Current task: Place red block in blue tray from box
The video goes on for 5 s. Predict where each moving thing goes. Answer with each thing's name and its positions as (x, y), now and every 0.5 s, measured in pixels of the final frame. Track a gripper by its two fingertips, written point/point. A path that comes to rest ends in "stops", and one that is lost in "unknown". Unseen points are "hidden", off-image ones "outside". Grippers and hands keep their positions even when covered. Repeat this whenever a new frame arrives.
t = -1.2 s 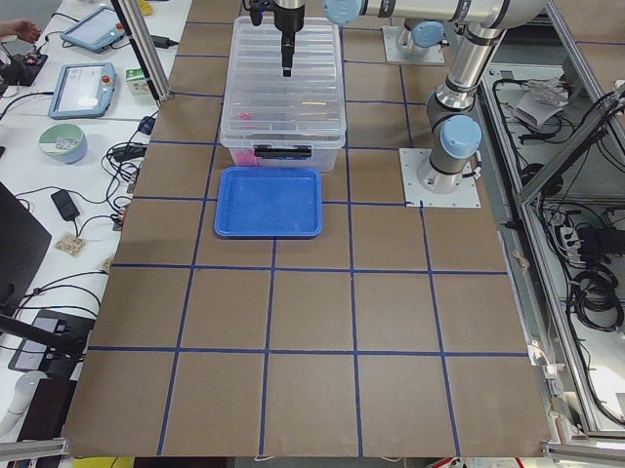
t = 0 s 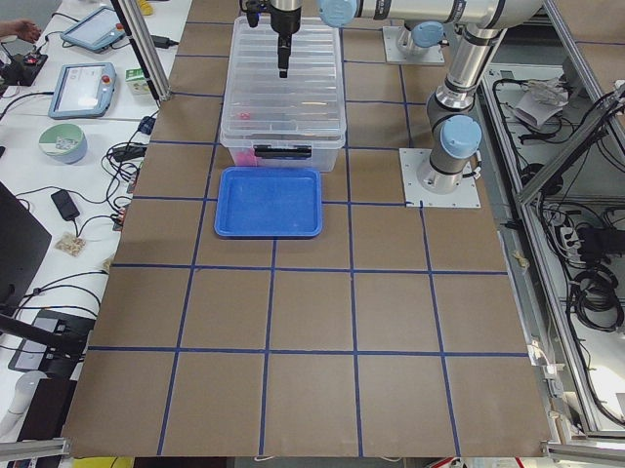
clear plastic box lid: (284, 78) (284, 78) (284, 77) (284, 77) (285, 74) (285, 70) (286, 61) (286, 53) (286, 47) (287, 43) (287, 39)
robot's left gripper: (284, 77)/(285, 58) (284, 78)/(286, 59) (284, 78)/(286, 59) (284, 76)/(286, 57) (283, 74)/(285, 55) (283, 74)/(284, 55) (283, 73)/(285, 54) (285, 75)/(287, 56) (285, 75)/(287, 56) (286, 88)/(288, 69) (284, 110)/(284, 90)
robot's right gripper: outside outside (288, 22)/(289, 10) (290, 26)/(291, 15) (290, 27)/(291, 14) (289, 22)/(289, 8) (289, 17)/(289, 2) (289, 12)/outside (290, 5)/outside outside outside

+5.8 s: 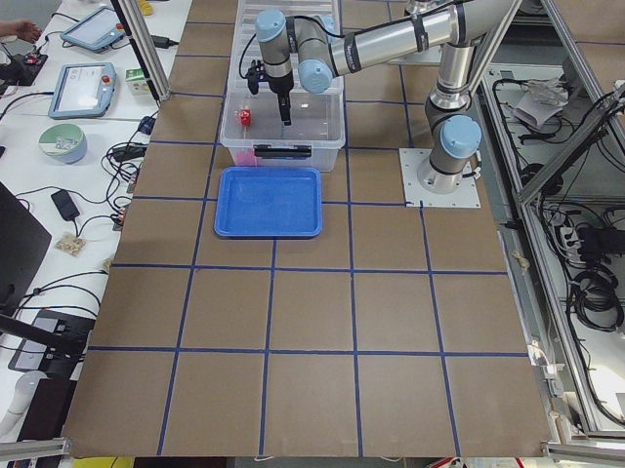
red block: hidden hidden hidden hidden hidden hidden (289, 137) (284, 144) (279, 152) (275, 177) (273, 202)
robot's left gripper: (288, 128)/(287, 109) (295, 137)/(293, 118) (297, 145)/(294, 126) (299, 150)/(297, 131) (296, 155)/(293, 138) (294, 152)/(292, 144) (287, 143)/(286, 136) (278, 118)/(278, 111) (275, 149)/(274, 140) (272, 195)/(273, 185) (272, 210)/(272, 201)

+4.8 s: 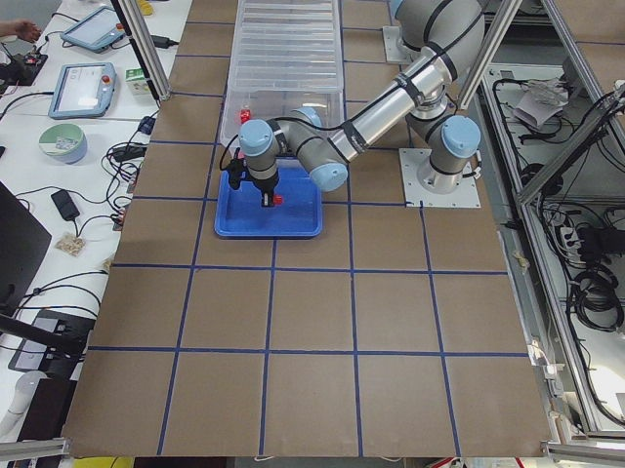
clear plastic box lid: (287, 37) (287, 37) (287, 39) (287, 43) (286, 47) (285, 61) (284, 76) stops
robot's left gripper: (271, 207)/(272, 198) (272, 214)/(273, 202) (270, 200)/(270, 175) (269, 127)/(270, 104) (276, 91)/(279, 71) (288, 84)/(290, 64) (291, 76)/(294, 57) stops
robot's right gripper: outside outside outside outside (293, 4)/outside (292, 15)/(293, 4) (291, 22)/(293, 10) (282, 5)/outside outside outside outside

